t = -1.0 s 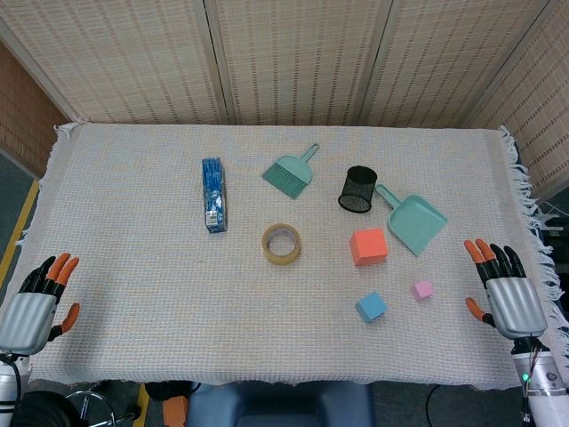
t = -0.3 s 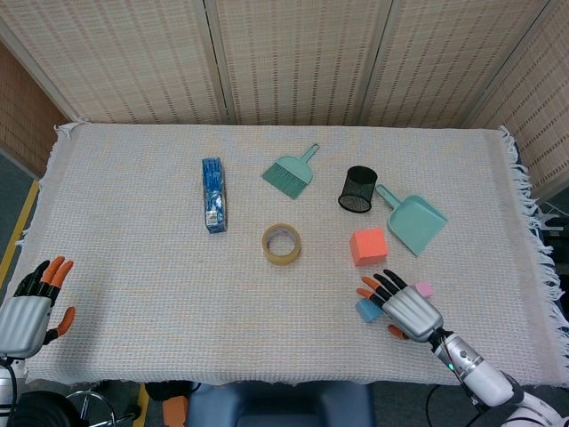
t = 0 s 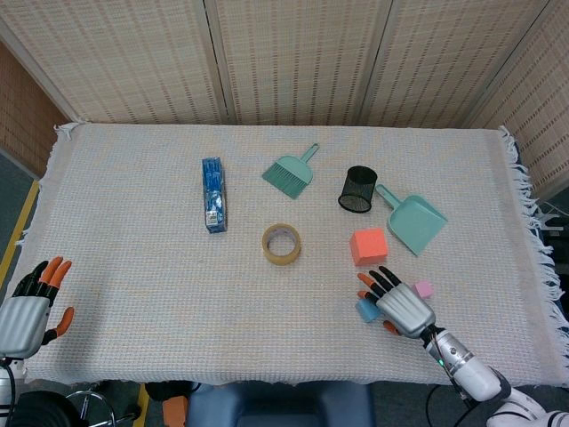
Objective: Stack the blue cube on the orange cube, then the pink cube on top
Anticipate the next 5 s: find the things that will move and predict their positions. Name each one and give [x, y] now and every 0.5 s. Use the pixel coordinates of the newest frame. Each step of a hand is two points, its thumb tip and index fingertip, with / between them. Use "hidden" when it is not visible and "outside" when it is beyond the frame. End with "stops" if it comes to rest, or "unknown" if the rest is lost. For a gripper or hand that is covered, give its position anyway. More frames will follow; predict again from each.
blue cube: [371, 307] [373, 307] [376, 275] [381, 241] [376, 240] stops
right robot hand: [384, 323]/[359, 294] [385, 316]/[369, 291] [389, 285]/[380, 258] [391, 252]/[382, 226] [386, 252]/[376, 226] [388, 252]/[378, 227] [388, 252]/[372, 203] [417, 293]/[397, 246] [427, 309]/[409, 271] [426, 302]/[414, 274] [421, 291]/[414, 271]

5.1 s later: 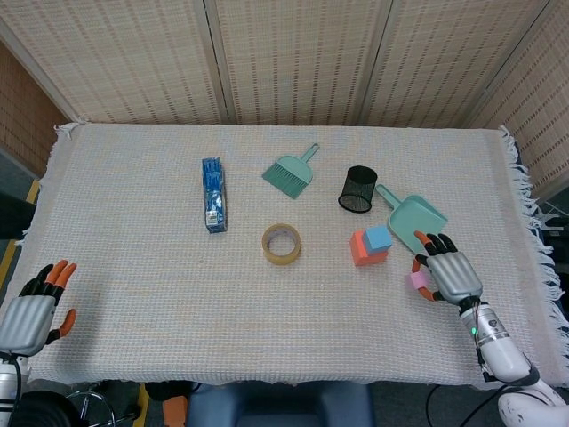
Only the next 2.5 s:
pink cube: [420, 279] [391, 250] [384, 238] stops
right robot hand: [420, 289]/[414, 270] [394, 259]/[388, 241] [388, 247]/[382, 229] [389, 245]/[383, 226] [391, 244]/[376, 199] [416, 270]/[401, 216]

